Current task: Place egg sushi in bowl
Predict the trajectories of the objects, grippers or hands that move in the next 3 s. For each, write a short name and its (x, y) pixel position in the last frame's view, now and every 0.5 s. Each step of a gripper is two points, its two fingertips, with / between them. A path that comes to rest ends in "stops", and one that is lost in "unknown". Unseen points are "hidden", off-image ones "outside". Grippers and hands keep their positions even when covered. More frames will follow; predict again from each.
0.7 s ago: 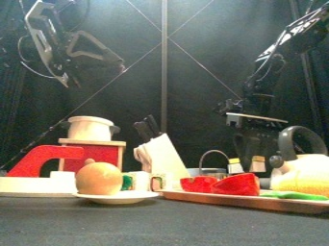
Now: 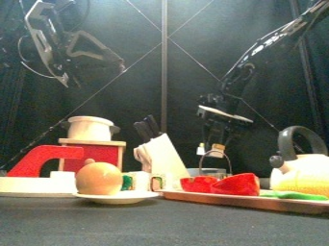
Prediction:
right gripper: (200, 155)/(216, 157) (196, 168)/(210, 171) (196, 170)/(210, 172) (195, 172)/(210, 174) stops

